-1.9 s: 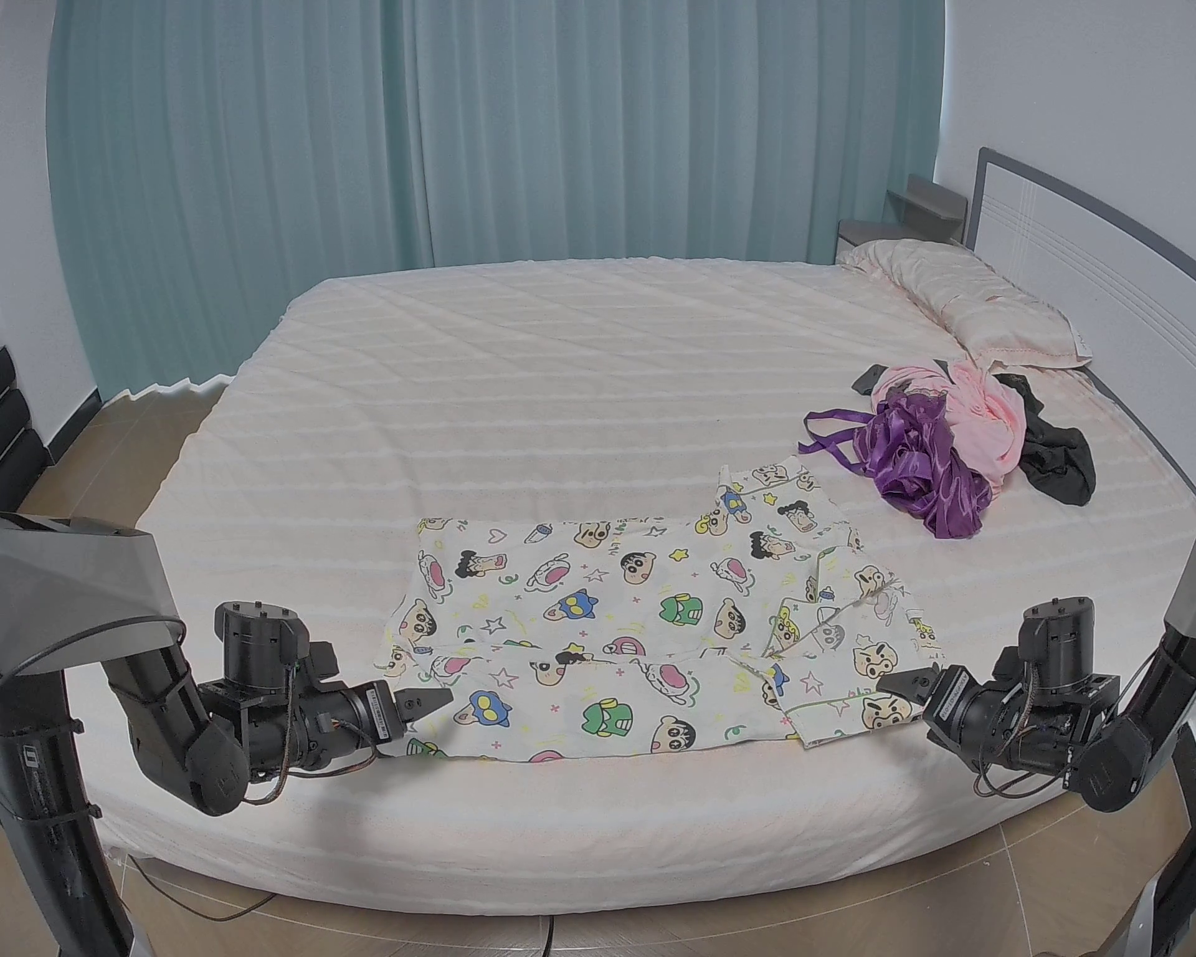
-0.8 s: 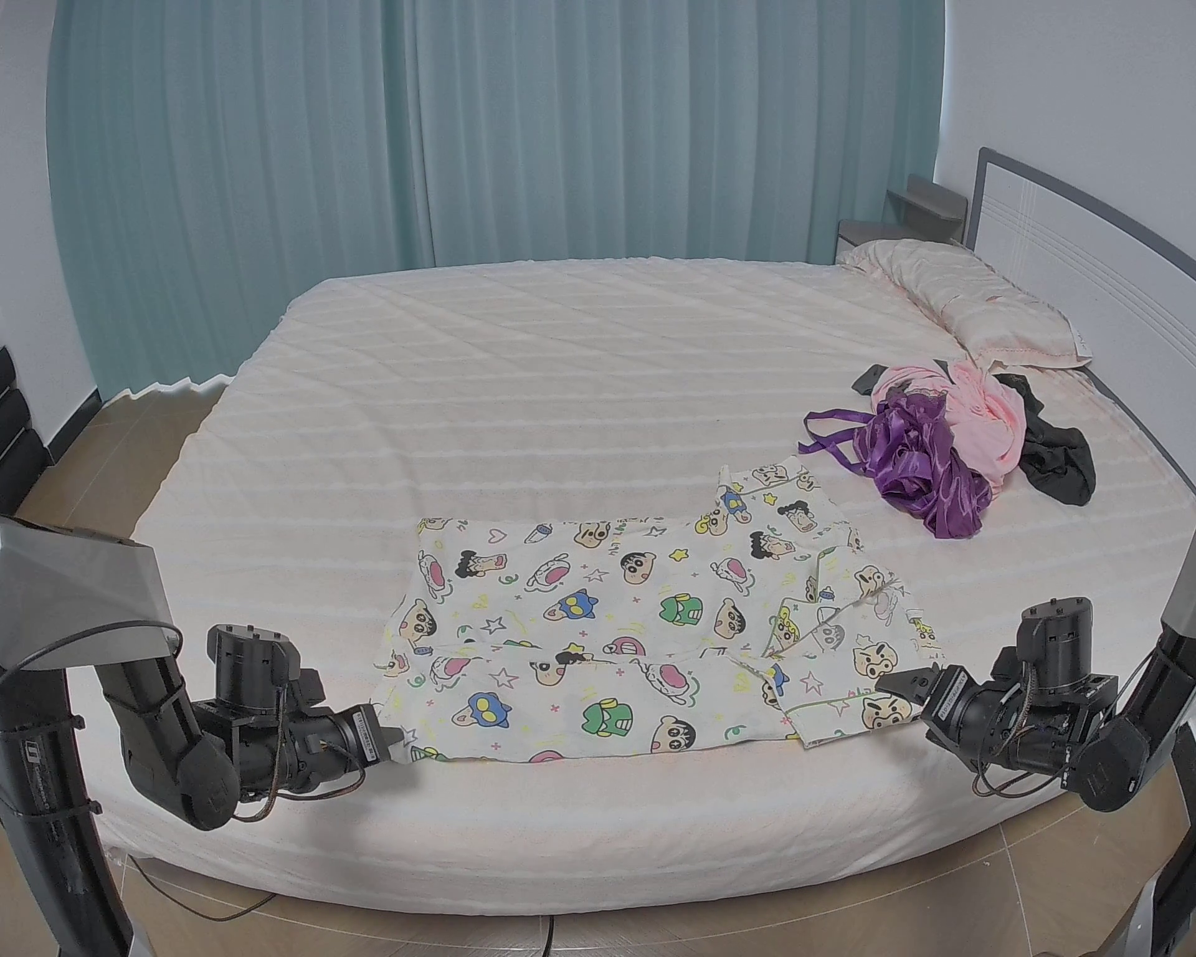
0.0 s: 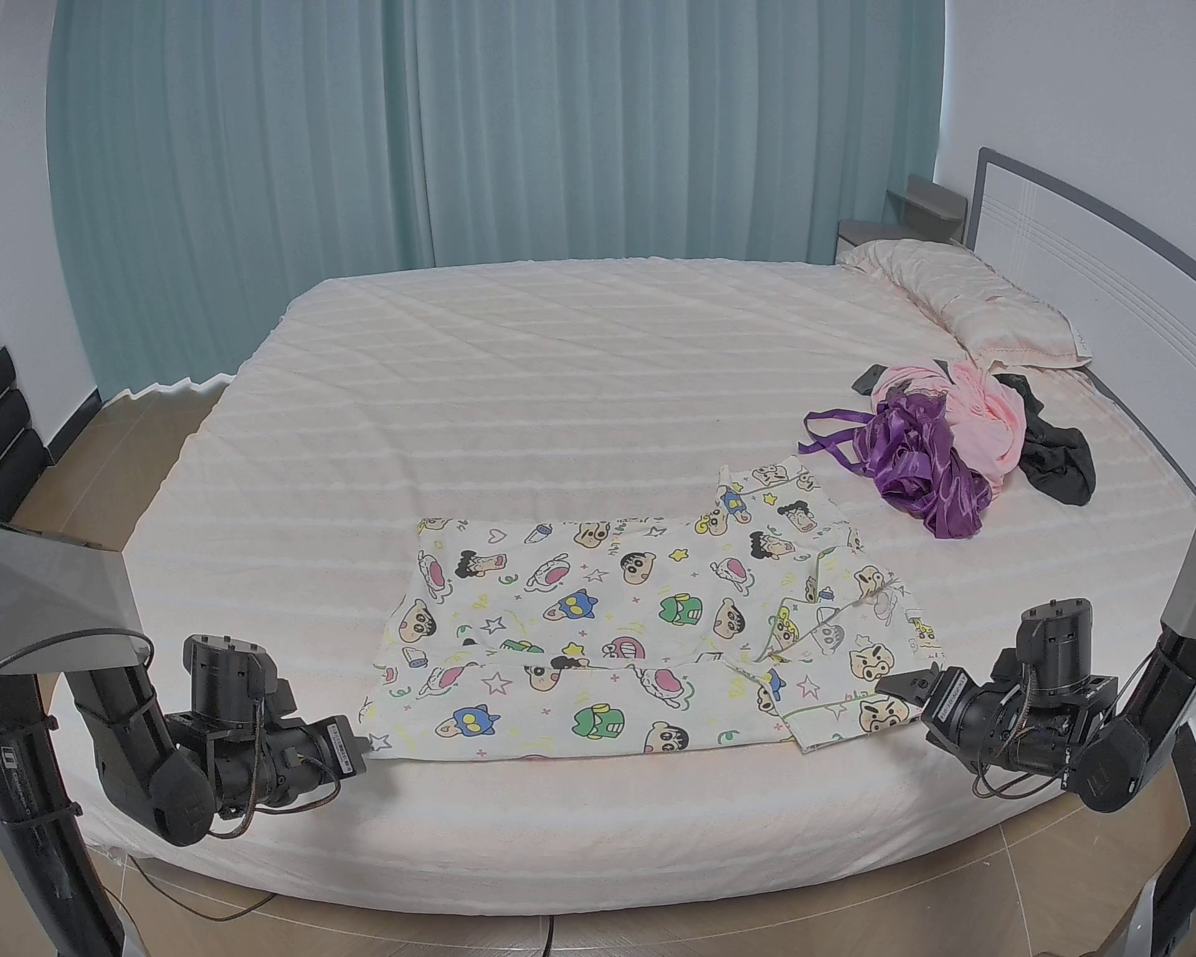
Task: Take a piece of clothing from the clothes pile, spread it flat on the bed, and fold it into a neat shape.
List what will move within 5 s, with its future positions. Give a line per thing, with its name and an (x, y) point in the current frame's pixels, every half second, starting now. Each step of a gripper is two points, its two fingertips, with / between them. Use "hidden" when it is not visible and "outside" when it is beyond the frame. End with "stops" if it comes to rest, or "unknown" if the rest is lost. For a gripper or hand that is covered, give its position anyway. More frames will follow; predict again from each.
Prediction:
robot's left gripper: (361, 744)/(365, 742) (348, 752)/(368, 746) (315, 696)/(382, 668) (368, 673)/(432, 653) (397, 679)/(420, 672) (406, 680)/(410, 679) (407, 679)/(412, 678) (407, 681)/(411, 679) (401, 675)/(419, 669) (369, 677)/(431, 648) (348, 656)/(405, 616)
robot's right gripper: (881, 684)/(930, 734) (882, 683)/(931, 732) (888, 670)/(938, 716) (890, 665)/(944, 702) (890, 629)/(943, 660) (861, 632)/(913, 647) (867, 655)/(871, 656) (873, 623)/(877, 624) (860, 616)/(873, 619) (869, 594)/(920, 621) (900, 590)/(945, 637)

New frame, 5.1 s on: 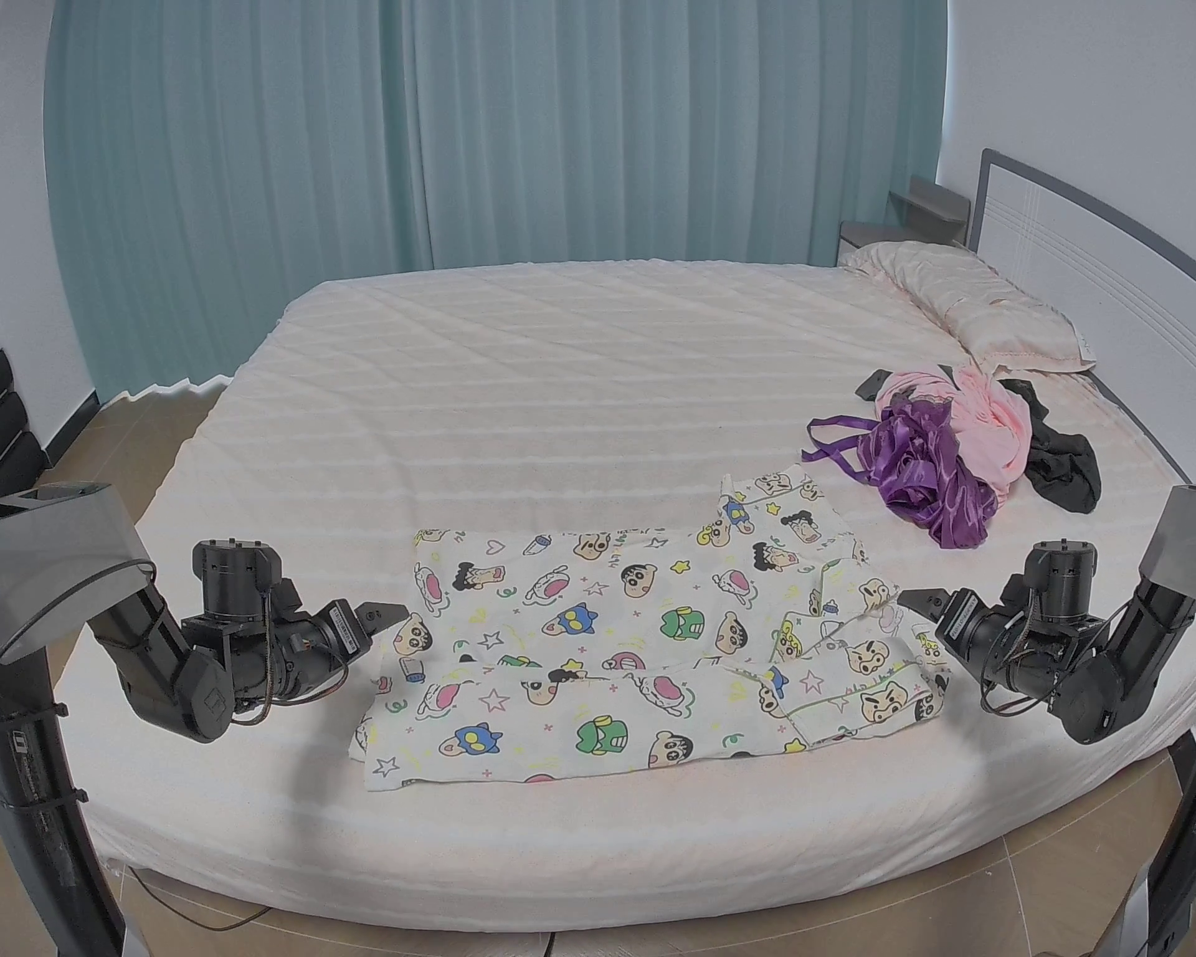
cartoon print pajama shirt: (660, 641) (660, 671) (656, 698) (639, 714) (622, 730) stops
robot's left gripper: (347, 654)/(404, 614) (347, 651)/(403, 610) (349, 654)/(406, 613) (354, 655)/(411, 613) (346, 631)/(402, 589) (343, 594)/(403, 561) (345, 620)/(404, 593) (363, 620)/(410, 597) (375, 596)/(378, 594) stops
robot's right gripper: (903, 597)/(948, 644) (907, 603)/(952, 651) (907, 604)/(952, 652) (906, 607)/(951, 655) (904, 611)/(949, 658) (902, 612)/(948, 659) (893, 620)/(939, 666) (885, 626)/(932, 671) (856, 587)/(905, 631) (808, 546)/(866, 575) (778, 555)/(837, 575)

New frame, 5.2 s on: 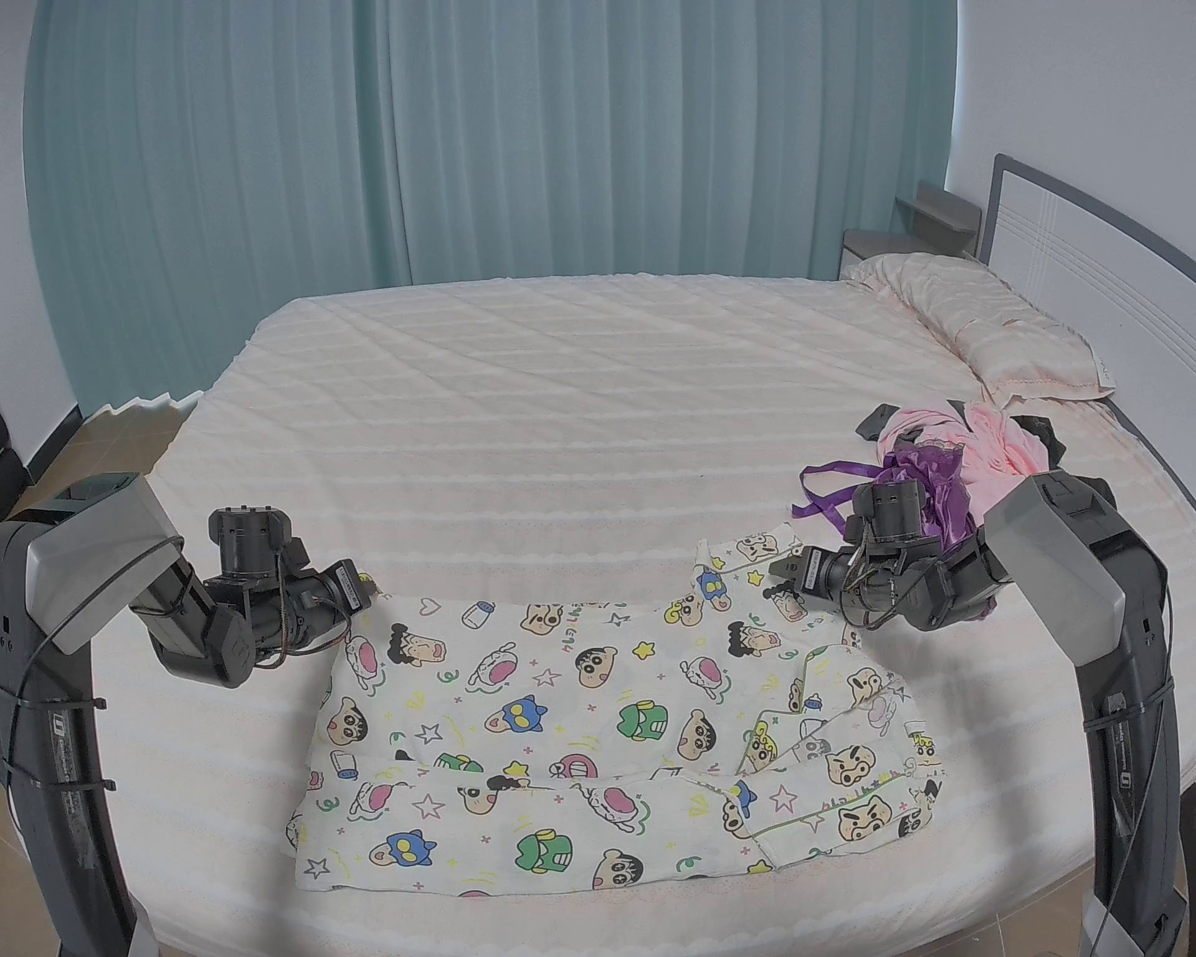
cartoon print pajama shirt: (617, 731) (615, 728) (613, 721) (611, 712) (613, 712) (614, 723) (616, 737) (619, 763) stops
robot's left gripper: (368, 590)/(372, 588) (365, 588)/(369, 586) (355, 568)/(358, 566) (347, 558)/(350, 556) (346, 569)/(349, 568) (339, 583)/(343, 582) (326, 612)/(331, 612) (323, 667)/(327, 668) (297, 724)/(366, 733) (279, 712)/(345, 699) (300, 710)/(346, 658)
robot's right gripper: (773, 569)/(824, 584) (797, 566)/(800, 567) (804, 550)/(807, 551) (805, 533)/(809, 534) (809, 531)/(812, 532) (823, 540)/(826, 541) (834, 579)/(838, 579) (845, 646)/(849, 646) (820, 710)/(881, 715) (838, 682)/(887, 714) (836, 673)/(878, 718)

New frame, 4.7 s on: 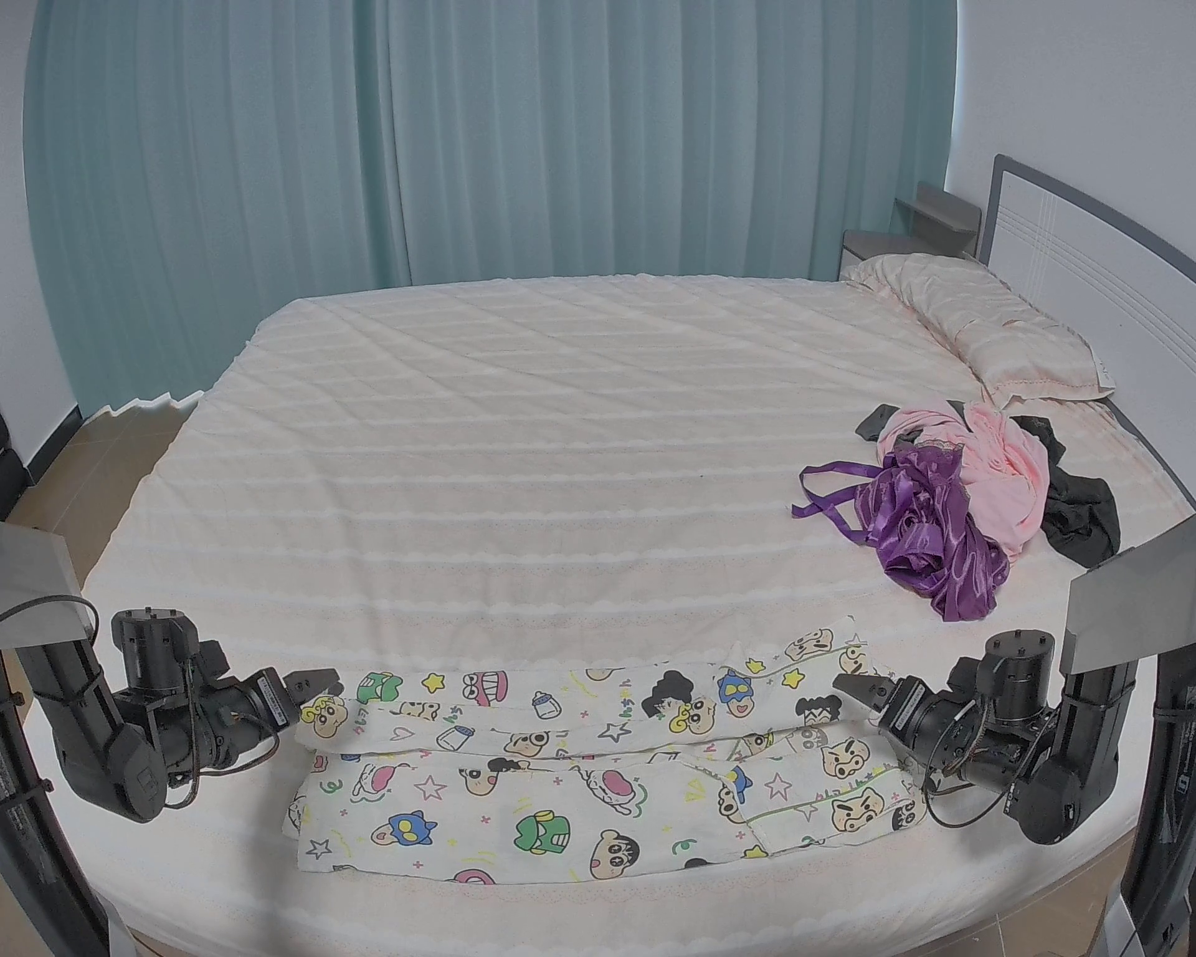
robot's left gripper: (276, 709)/(334, 677) (309, 707)/(356, 654) (312, 709)/(358, 657) (312, 716)/(359, 664) (311, 718)/(358, 666) (311, 721)/(358, 669) (312, 723)/(359, 671) (303, 714)/(353, 665) (296, 708)/(360, 670) (304, 706)/(373, 682) (318, 722)/(388, 701)
robot's right gripper: (840, 679)/(884, 720) (832, 665)/(869, 705) (862, 694)/(864, 697) (874, 715)/(881, 721) (864, 656)/(907, 701) (777, 597)/(827, 641) (772, 636)/(822, 678) (802, 628)/(850, 673) (852, 626)/(898, 675) (851, 658)/(898, 703) (849, 663)/(896, 707)

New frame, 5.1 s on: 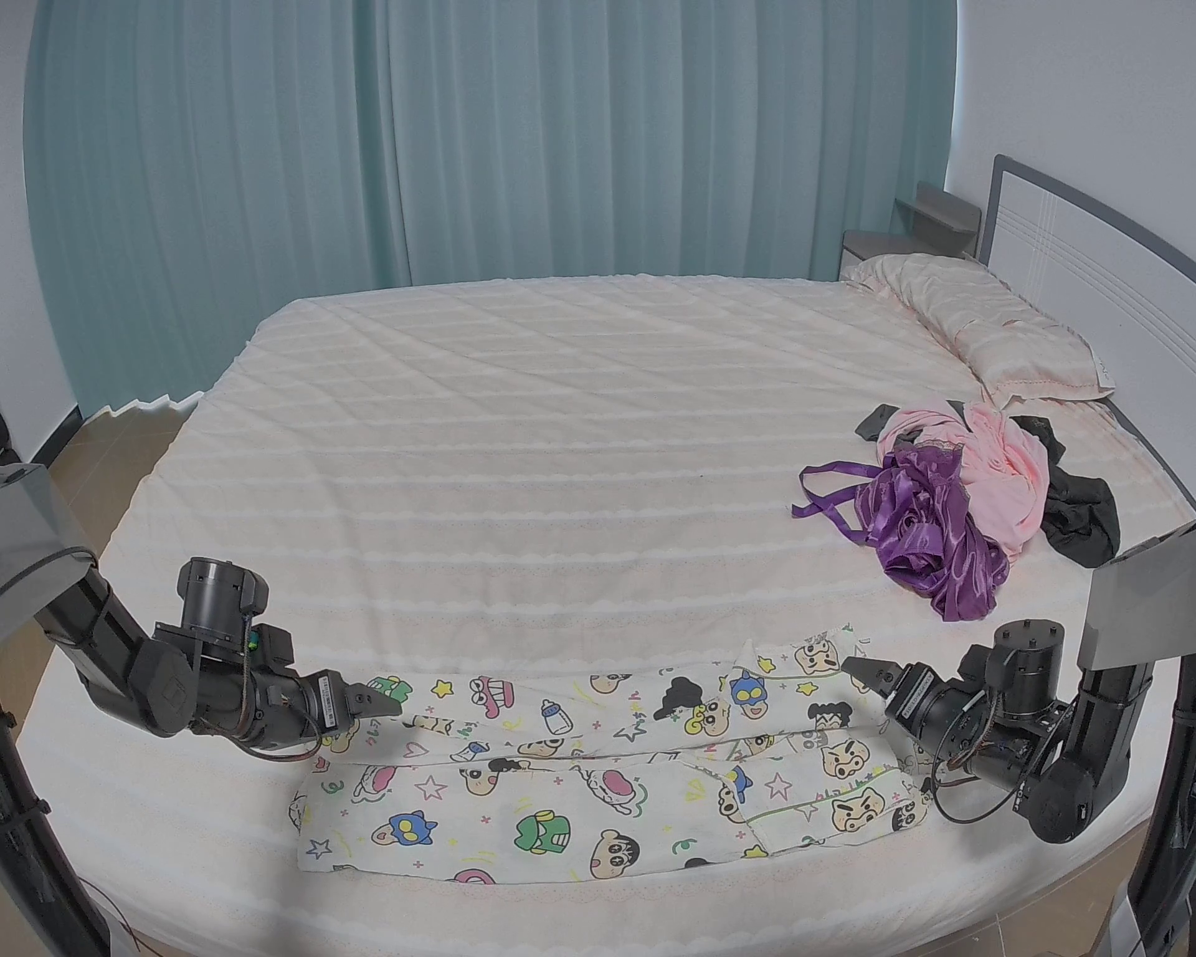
cartoon print pajama shirt: (620, 766) (620, 766) (618, 764) (609, 759) (597, 750) (595, 746) (606, 757) stops
robot's left gripper: (325, 728)/(395, 708) (347, 728)/(351, 727) (332, 711)/(335, 709) (327, 651)/(331, 650) (337, 580)/(341, 579) (344, 586)/(347, 585) (320, 654)/(324, 653) (313, 700)/(317, 700) (313, 701)/(316, 701) (312, 696)/(316, 696) (310, 617)/(314, 616)
robot's right gripper: (849, 663)/(896, 707) (849, 661)/(896, 705) (824, 647)/(881, 686) (788, 649)/(855, 674) (776, 645)/(845, 668) (776, 648)/(843, 672) (779, 652)/(847, 676) (811, 631)/(874, 668) (828, 666)/(885, 716) (841, 691)/(845, 694) (853, 633)/(856, 636)

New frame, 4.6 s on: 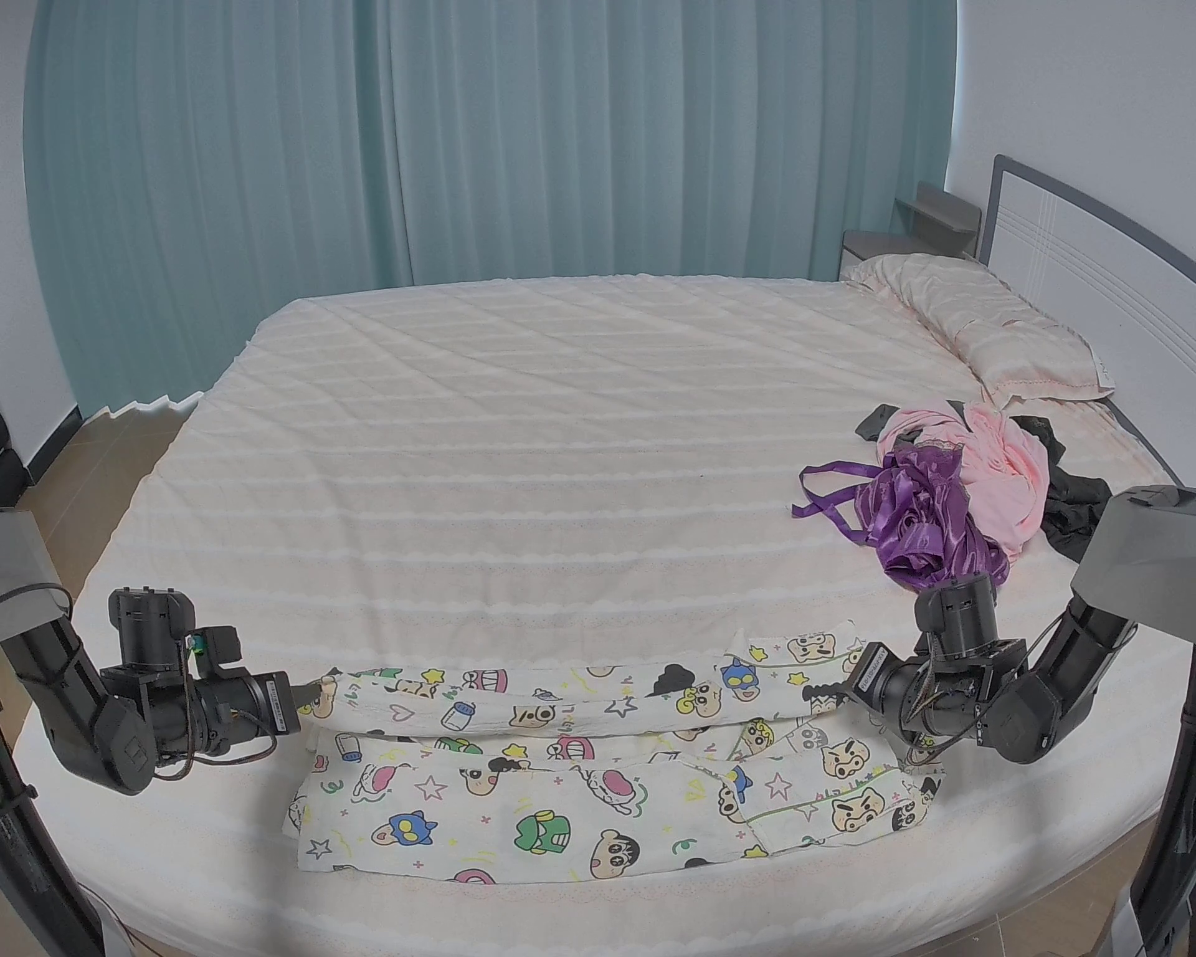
robot's left gripper: (312, 691)/(316, 691) (307, 596)/(311, 595) (314, 613)/(318, 612) (310, 665)/(313, 664) (308, 719)/(311, 718) (305, 751)/(309, 751) (274, 766)/(334, 763) (237, 727)/(297, 704) (258, 731)/(323, 701) (287, 732)/(357, 720) (312, 760)/(385, 752)
robot's right gripper: (843, 687)/(847, 690) (853, 619)/(856, 622) (854, 613)/(857, 616) (857, 654)/(860, 657) (860, 704)/(864, 706) (859, 719)/(863, 721) (836, 707)/(899, 747) (881, 711)/(939, 755) (907, 710)/(957, 756) (913, 723)/(962, 768) (912, 724)/(961, 768)

